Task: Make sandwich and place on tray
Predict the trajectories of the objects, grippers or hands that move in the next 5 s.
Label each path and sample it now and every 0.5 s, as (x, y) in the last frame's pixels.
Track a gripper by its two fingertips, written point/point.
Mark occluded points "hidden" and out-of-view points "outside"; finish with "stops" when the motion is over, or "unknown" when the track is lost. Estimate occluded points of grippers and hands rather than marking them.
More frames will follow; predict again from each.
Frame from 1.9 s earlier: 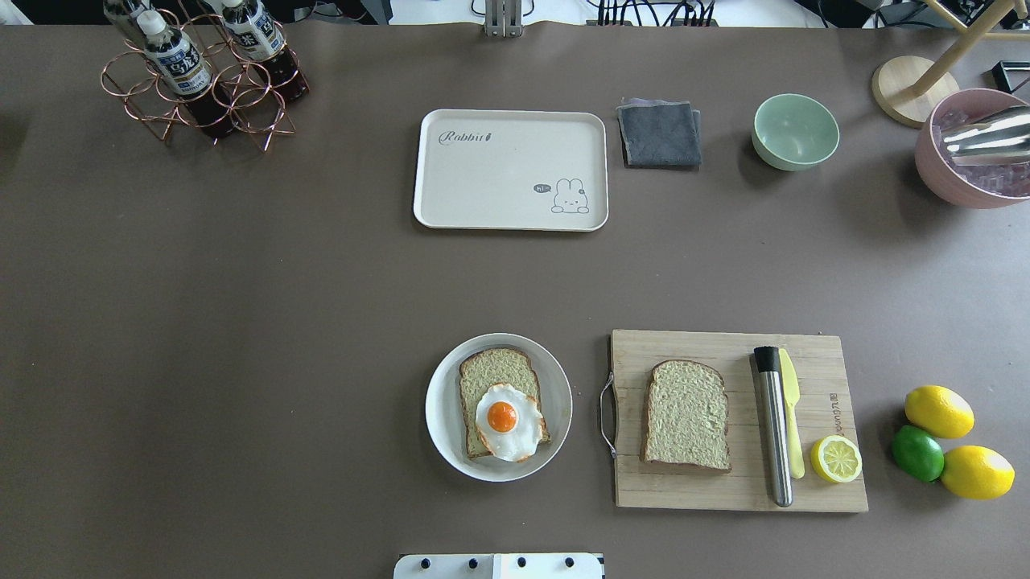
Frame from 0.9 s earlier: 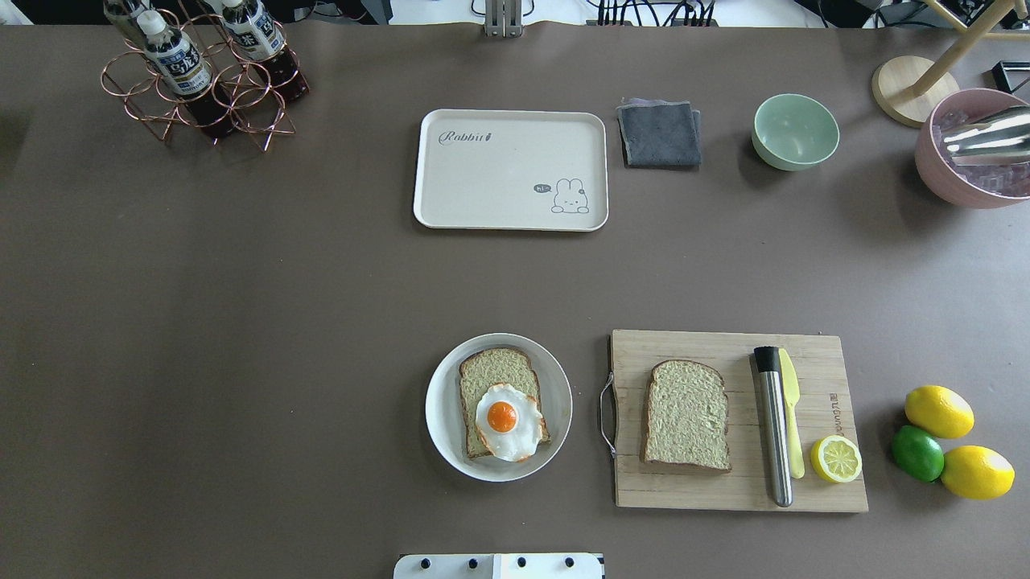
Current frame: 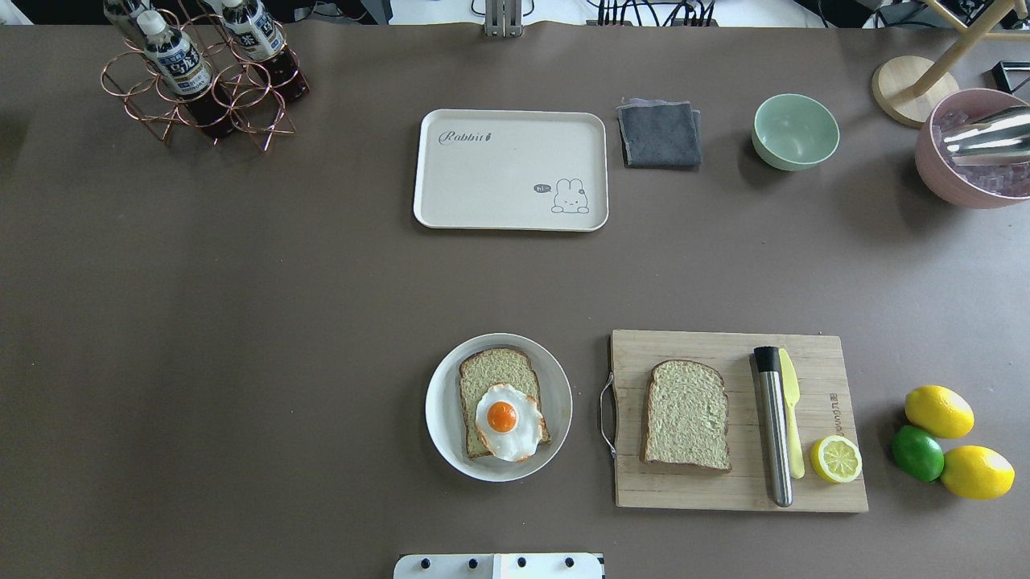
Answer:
robot's left gripper: outside outside outside outside outside outside outside outside outside outside (14, 102)/(62, 108)

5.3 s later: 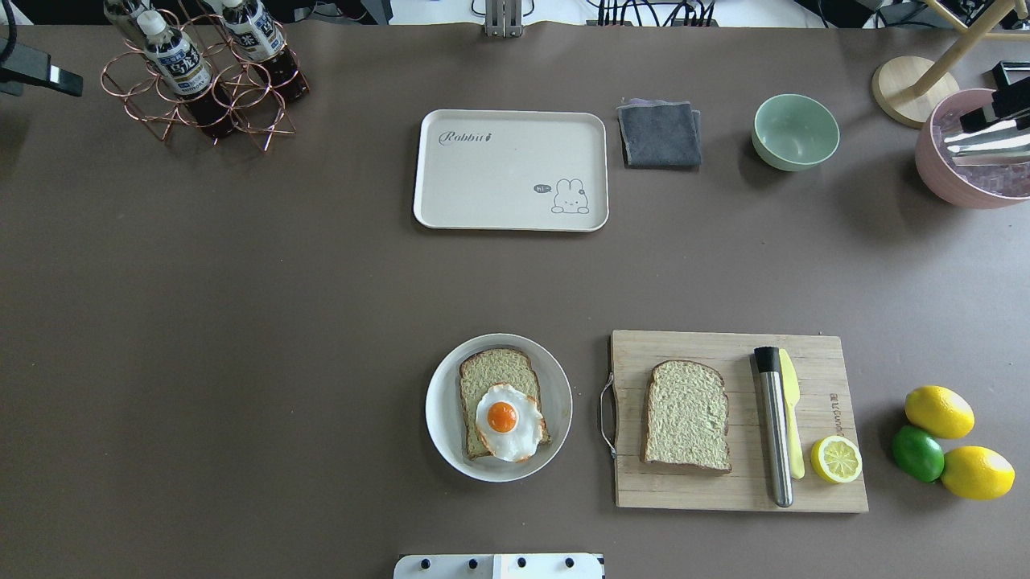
plain bread slice: (687, 417) (687, 417) (687, 417) (687, 417) (687, 417) (687, 417) (687, 417) (687, 417) (686, 417) (650, 401) (610, 385)
robot's left gripper: (69, 117)/(115, 117) (170, 163)/(218, 156) (222, 195)/(272, 184) (229, 194)/(280, 183) (234, 192)/(284, 181) (236, 193)/(286, 182) stops
robot's right gripper: (962, 125)/(1017, 119) (862, 148)/(915, 155) (811, 229)/(859, 239) (761, 298)/(811, 305) (727, 354)/(778, 356) (708, 390)/(757, 389) (708, 406)/(737, 404) (710, 413)/(740, 411) (717, 414)/(728, 414) (713, 408)/(716, 408) (681, 382)/(683, 382)

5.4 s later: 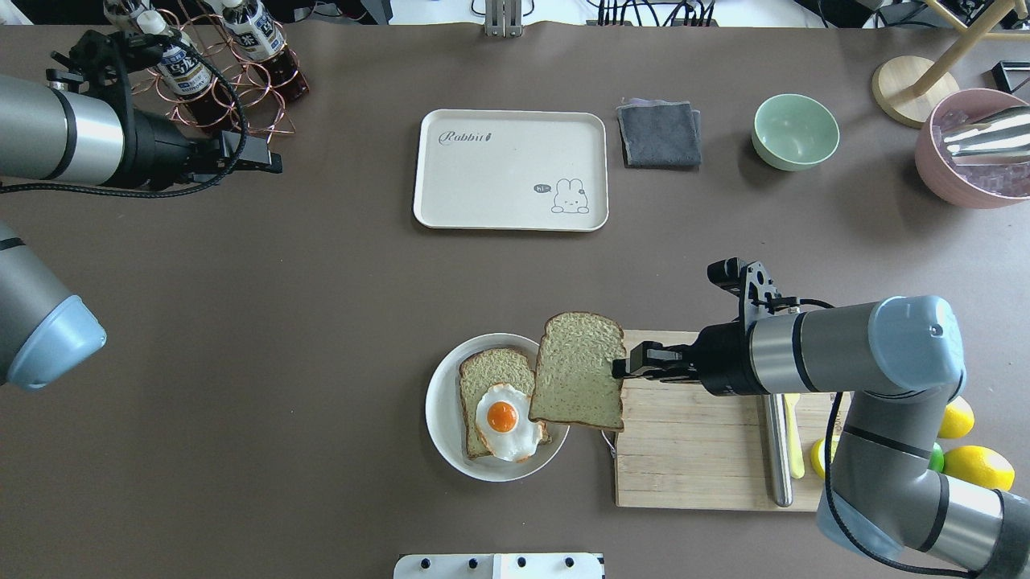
plain bread slice: (579, 372) (531, 378) (500, 387) (498, 398) stops
robot's left gripper: (243, 191)/(293, 181) (244, 190)/(294, 180) (245, 189)/(295, 179) (246, 189)/(296, 178) (251, 186)/(301, 176) (280, 199)/(330, 186) (344, 247)/(393, 234) (395, 312)/(442, 304) (416, 352)/(447, 348) (426, 384)/(455, 382) (432, 399)/(453, 397)
robot's right gripper: (617, 368)/(619, 369) (560, 375)/(562, 376) (539, 386)/(542, 387) (540, 399)/(542, 400) (535, 382)/(568, 388) (551, 335)/(600, 349) (615, 258)/(667, 278) (684, 220)/(741, 230) (718, 213)/(776, 219) stops

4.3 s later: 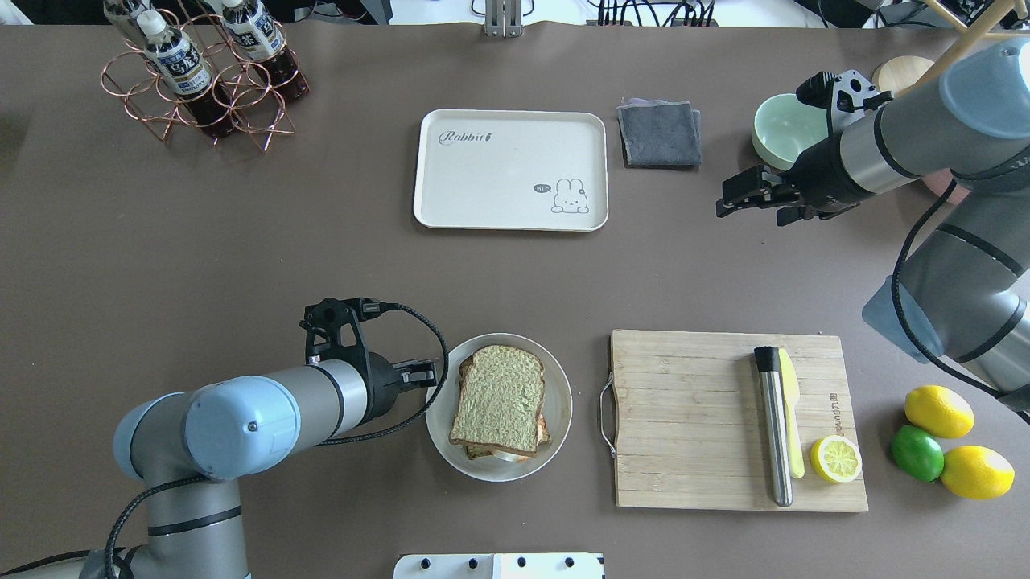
plain bread slice: (497, 400) (497, 400) (498, 401) (501, 403) (504, 405) (513, 359) (523, 300) (527, 232) (525, 193) (521, 166) (517, 140)
round white plate: (499, 407) (499, 407) (499, 407) (501, 409) (504, 410) (514, 368) (525, 312) (529, 242) (524, 202) (517, 175) (510, 148)
bread slice: (502, 402) (502, 402) (502, 402) (505, 405) (507, 407) (517, 366) (527, 312) (530, 245) (525, 206) (518, 178) (512, 151)
fried egg: (509, 421) (509, 421) (509, 422) (511, 424) (513, 426) (525, 383) (537, 324) (540, 252) (536, 212) (531, 184) (525, 156)
robot's left gripper: (422, 372)/(451, 369) (430, 396)/(455, 395) (432, 403)/(453, 402) (444, 406)/(445, 406) (448, 402)/(450, 402) (449, 377)/(451, 376) (460, 327)/(461, 326) (469, 271)/(470, 270) (471, 211)/(472, 210) (475, 177)/(476, 176) (469, 182)/(470, 181)

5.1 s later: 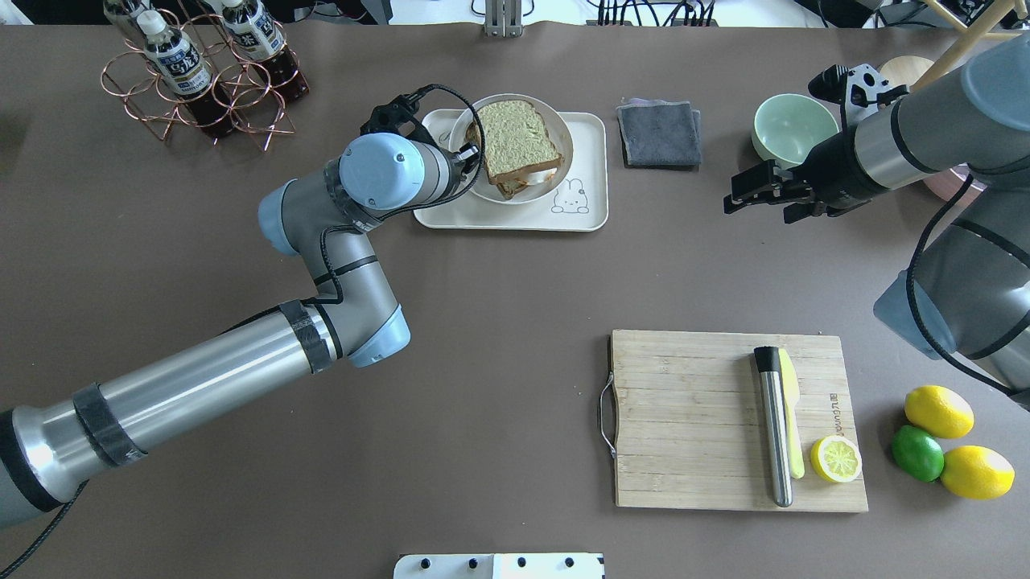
robot's left gripper: (472, 185)/(473, 184) (465, 195)/(484, 182) (426, 167)/(471, 143) (358, 133)/(407, 118) (275, 100)/(324, 85) (147, 106)/(193, 99) (53, 159)/(95, 168) outside outside outside outside
robot's right gripper: (728, 208)/(786, 216) (736, 199)/(795, 208) (747, 188)/(805, 197) (770, 156)/(830, 163) (798, 158)/(858, 165) (910, 178)/(973, 171) outside outside outside outside outside

